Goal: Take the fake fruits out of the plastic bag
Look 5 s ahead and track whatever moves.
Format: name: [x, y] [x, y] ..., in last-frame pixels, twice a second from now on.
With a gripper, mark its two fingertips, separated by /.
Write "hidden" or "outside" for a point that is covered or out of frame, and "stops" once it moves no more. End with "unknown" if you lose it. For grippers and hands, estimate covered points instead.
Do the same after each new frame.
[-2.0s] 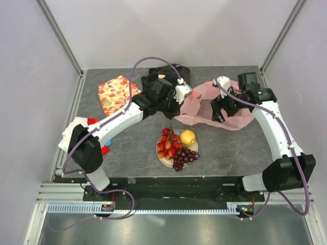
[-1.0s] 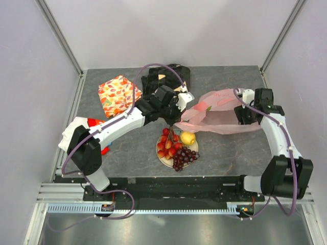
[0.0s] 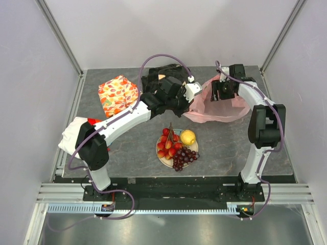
pink plastic bag: [218, 102] [220, 108] [225, 133] [224, 130] [225, 125] [223, 113] [222, 108] [226, 107] [225, 109] [221, 100] [219, 88]
robot's left gripper: [189, 110]/[189, 110] [185, 112]/[185, 112] [187, 117]/[187, 117] [187, 112]/[187, 112] [191, 108]/[191, 108] [194, 110]/[194, 110] [192, 105]/[194, 107] [172, 68]/[181, 72] [172, 92]/[180, 93] [169, 96]/[178, 98] [160, 85]/[170, 88]
robot's right gripper: [212, 100]/[221, 99] [228, 124]/[240, 122] [213, 120]/[222, 117] [211, 118]/[219, 113] [211, 121]/[220, 118] [209, 111]/[221, 110] [218, 113]/[230, 113] [218, 108]/[231, 109] [208, 94]/[219, 101] [193, 93]/[196, 95] [201, 67]/[201, 67]

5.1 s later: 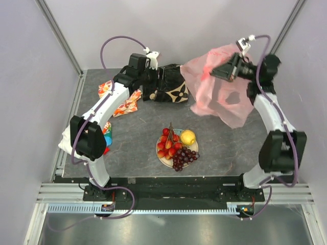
pink plastic bag: [219, 85] [223, 99] [226, 104] [223, 107] [220, 109] [211, 108] [205, 107] [207, 107] [208, 108] [207, 107] [205, 107]
robot's left gripper: [157, 83]/[167, 86] [165, 86]/[175, 89] [180, 100]/[188, 104] [184, 100]/[192, 105] [190, 101]/[190, 101] [179, 87]/[183, 91] [182, 78]/[192, 90] [192, 113]/[202, 125] [193, 112]/[204, 121] [199, 111]/[210, 117] [204, 114]/[204, 114]
robot's right gripper: [208, 73]/[208, 73] [214, 89]/[213, 90] [214, 91]/[214, 91] [211, 90]/[210, 91] [213, 92]/[211, 98] [214, 111]/[220, 115] [203, 113]/[211, 115] [198, 105]/[206, 108] [194, 109]/[201, 113] [192, 101]/[199, 105] [189, 104]/[196, 108]

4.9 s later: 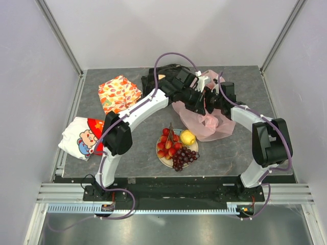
pink plastic bag: [206, 108] [197, 102] [191, 98] [190, 98] [189, 98] [189, 96] [193, 97] [216, 114] [221, 116] [215, 113] [206, 109]
brownish-yellow fake fruit: hidden hidden [196, 100] hidden hidden hidden [201, 96] hidden [216, 115] [214, 113] [210, 109]
robot's left gripper: [205, 114]/[205, 114] [192, 103]/[192, 103] [186, 110]/[186, 110] [192, 106]/[192, 106] [191, 106]/[191, 106] [188, 109]/[188, 109] [191, 110]/[191, 110] [199, 126]/[199, 126] [202, 124]/[202, 124] stops
robot's right gripper: [189, 104]/[196, 108] [191, 103]/[199, 105] [222, 98]/[233, 99] [196, 111]/[201, 110] [187, 109]/[196, 109] [189, 96]/[201, 95] [208, 98]/[223, 98] [221, 113]/[237, 111] [214, 126]/[224, 122] [212, 119]/[225, 115] [207, 114]/[219, 110]

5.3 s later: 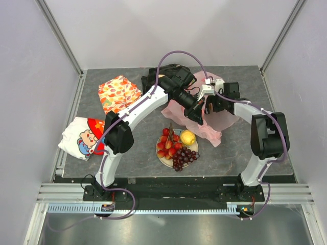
pink plastic bag: [202, 107] [196, 106] [192, 105] [195, 104] [195, 104] [200, 102] [211, 104] [217, 108] [211, 106] [207, 106] [204, 107]
robot's left gripper: [203, 124]/[203, 124] [203, 126]/[203, 126] [203, 126]/[203, 126] [200, 124]/[200, 124] [200, 123]/[200, 123] [201, 124]/[201, 124] [201, 126]/[201, 126] [205, 127]/[205, 127] [206, 127]/[206, 127] [208, 128]/[208, 128] [211, 128]/[211, 128]
robot's right gripper: [203, 110]/[216, 106] [195, 107]/[207, 105] [196, 103]/[199, 103] [215, 101]/[219, 101] [209, 110]/[217, 108] [194, 99]/[203, 102] [232, 99]/[243, 106] [219, 113]/[229, 116] [218, 105]/[230, 109] [214, 101]/[224, 106] [210, 100]/[217, 107]

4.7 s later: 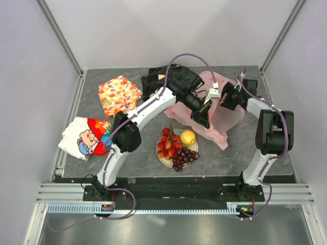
pink plastic bag: [207, 107] [203, 107] [201, 105] [198, 105] [195, 105] [205, 100] [206, 95] [206, 98] [207, 99] stops
brownish-yellow fake fruit: hidden hidden hidden hidden hidden [212, 103] [229, 108] [215, 107] [202, 116] [190, 139] [188, 138]
robot's left gripper: [209, 128]/[209, 128] [211, 128]/[211, 128] [211, 128]/[211, 128] [211, 128]/[211, 128] [211, 129]/[211, 129] [203, 118]/[203, 118] [210, 105]/[210, 105] [202, 94]/[206, 103] [149, 96]/[158, 108] [124, 98]/[135, 107] [122, 98]/[132, 106]
robot's right gripper: [213, 99]/[221, 105] [208, 100]/[215, 107] [205, 95]/[210, 103] [198, 98]/[203, 105] [197, 99]/[199, 102] [212, 102]/[215, 104] [231, 108]/[235, 108] [235, 97]/[240, 94] [200, 122]/[202, 117] [192, 141]/[195, 137] [188, 139]/[191, 137]

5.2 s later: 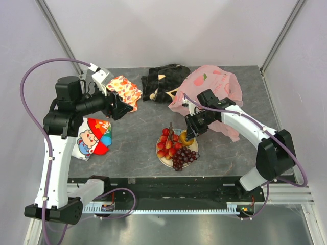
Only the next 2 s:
robot's left gripper: [123, 98]/[133, 107] [121, 99]/[132, 107] [122, 99]/[132, 107] [119, 114]/[133, 119] [120, 120]/[133, 123]
robot's right gripper: [187, 140]/[190, 138] [184, 141]/[192, 138] [187, 131]/[200, 126] [207, 104]/[223, 99] [224, 99]/[244, 96]

